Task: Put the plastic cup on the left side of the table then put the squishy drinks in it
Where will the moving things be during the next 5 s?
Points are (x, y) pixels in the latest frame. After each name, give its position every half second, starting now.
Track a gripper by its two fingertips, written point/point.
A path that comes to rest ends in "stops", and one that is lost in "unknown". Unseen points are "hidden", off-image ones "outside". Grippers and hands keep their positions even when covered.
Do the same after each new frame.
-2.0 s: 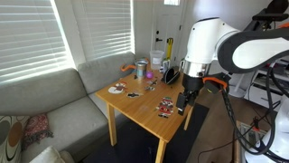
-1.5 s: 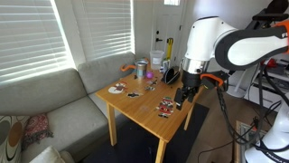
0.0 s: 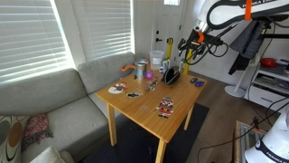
clear plastic cup: (156, 60) (156, 60) (156, 60) (156, 60) (156, 60) (156, 60) (155, 53) (154, 46) (153, 42) (164, 59) (167, 69)
gripper: (193, 59)/(180, 56) (183, 47)/(172, 44) (175, 46)/(164, 43) (170, 50)/(160, 47) (168, 55)/(158, 53) (164, 57)/(159, 56) (161, 51)/(161, 51) (162, 40)/(162, 39) (162, 33)/(161, 33) (173, 46)/(172, 45) (179, 66)/(179, 66)

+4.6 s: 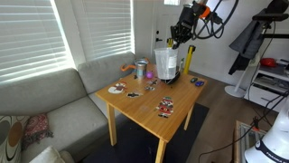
clear plastic cup: (166, 63) (167, 71) (169, 78) (170, 85) (170, 89) stops
gripper: (175, 50)/(174, 50) (180, 66)/(179, 66) (179, 68)/(178, 68) (175, 72)/(175, 72) (176, 74)/(173, 74) (191, 55)/(182, 55) (197, 53)/(186, 52) (197, 55)/(185, 55) (194, 59)/(182, 57) (192, 58)/(180, 56) (186, 60)/(180, 59)

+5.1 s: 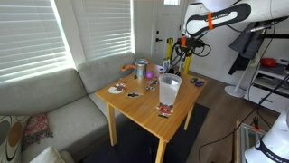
white and purple drink pouch: (182, 66) (182, 61) (176, 58) (171, 55) (168, 59) (168, 68) (169, 77) (167, 93) stops
gripper: (184, 60)/(180, 60) (184, 56)/(182, 56) (183, 42)/(181, 41) (175, 37)/(173, 36) (174, 50)/(171, 50) (174, 60)/(172, 61) (173, 66)/(171, 67) (172, 69)/(168, 70) (176, 55)/(166, 56) (180, 51)/(167, 49) (175, 56)/(163, 53)

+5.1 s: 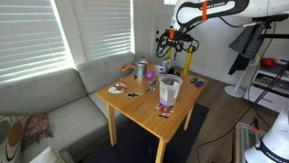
white and purple drink pouch: (166, 66) (166, 66) (166, 66) (165, 66) (164, 62) (162, 50) (167, 51) (177, 62) (177, 67) (175, 70) (173, 78)
gripper: (174, 56)/(162, 53) (174, 57)/(164, 53) (172, 60)/(164, 57) (168, 61)/(165, 60) (167, 58)/(165, 57) (166, 42)/(163, 41) (173, 37)/(170, 37) (182, 50)/(179, 50) (182, 58)/(179, 58) (178, 59)/(174, 59) (179, 61)/(173, 61)

